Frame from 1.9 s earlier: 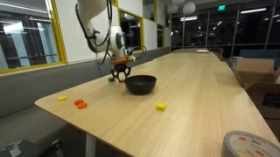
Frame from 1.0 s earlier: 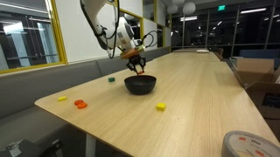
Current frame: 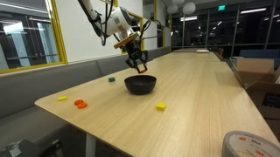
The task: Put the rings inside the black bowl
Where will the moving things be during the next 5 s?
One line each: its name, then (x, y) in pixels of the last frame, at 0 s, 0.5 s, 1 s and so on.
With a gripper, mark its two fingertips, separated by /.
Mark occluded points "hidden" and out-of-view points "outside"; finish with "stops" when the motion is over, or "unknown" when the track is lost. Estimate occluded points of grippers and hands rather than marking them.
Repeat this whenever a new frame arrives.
orange ring: (143, 71) (140, 80) (138, 85) stops
gripper: (147, 70)/(141, 73) (141, 75)/(133, 76) (140, 74)/(125, 75) (127, 73)/(111, 75) (115, 80)/(97, 80) (109, 86)/(91, 87) (104, 90)/(87, 91) (97, 93)/(80, 94) (92, 95)/(74, 97) (90, 100)/(71, 102) (90, 101)/(71, 103)

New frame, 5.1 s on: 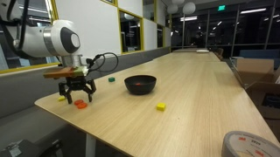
orange ring: (79, 102) (79, 102) (81, 102) (97, 91) (115, 78) (132, 71) (139, 81) hidden hidden hidden hidden
gripper: (90, 101)/(71, 103) (89, 101)/(74, 103) (86, 101)/(79, 101) (98, 95)/(91, 95) (120, 76)/(113, 78) (136, 69)/(129, 70) (145, 75)/(135, 77) (139, 74)/(123, 77) (114, 81)/(97, 82) (99, 91)/(80, 92) (92, 99)/(72, 100)

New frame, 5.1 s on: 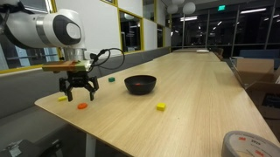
orange ring: (82, 106) (82, 106) (82, 106) (82, 106) (82, 106) (82, 106) (83, 106) (84, 106) (88, 106) (93, 106) (98, 106)
gripper: (92, 100)/(72, 101) (90, 102)/(72, 102) (90, 103)/(73, 103) (90, 104)/(73, 105) (91, 104)/(74, 103) (92, 104)/(75, 104) (90, 105)/(80, 105) (90, 105)/(82, 105) (94, 105)/(86, 105) (101, 104)/(94, 103) (110, 105)/(103, 104)

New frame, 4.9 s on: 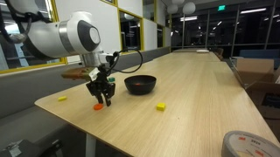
orange ring: (98, 106) (98, 106) (98, 106) (98, 106) (98, 106) (98, 106) (98, 106) (98, 106) (98, 106) (97, 106) (104, 101)
gripper: (109, 105)/(101, 104) (112, 105)/(105, 104) (113, 102)/(106, 101) (114, 94)/(107, 94) (104, 100)/(95, 99) (101, 102)/(87, 99) (98, 106)/(85, 102) (101, 105)/(88, 101) (104, 106)/(91, 101) (101, 108)/(94, 106) (104, 105)/(98, 103)

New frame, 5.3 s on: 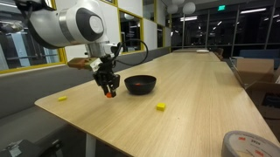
orange ring: (138, 85) (138, 85) (138, 85) (138, 85) (140, 86) (136, 88) (124, 91) (111, 95) (107, 97) stops
orange ring: hidden hidden hidden hidden hidden (130, 91) (122, 92) (109, 97) (104, 99) stops
orange ring: (110, 95) (121, 86) (132, 78) (141, 80) (144, 85) (139, 88) (127, 91) (115, 95) (112, 97) (113, 97) (115, 96)
black bowl: (140, 85) (140, 85) (140, 85) (140, 85) (142, 86) (136, 88) (123, 91) (110, 96) (105, 98) stops
gripper: (113, 96)/(107, 95) (127, 76)/(120, 76) (136, 71)/(129, 71) (146, 81)/(137, 80) (148, 91)/(133, 88) (142, 96)/(126, 93) (128, 99)/(112, 96) (113, 106)/(97, 101) (107, 109)/(92, 103) (113, 91)/(99, 88) (102, 71)/(87, 71)

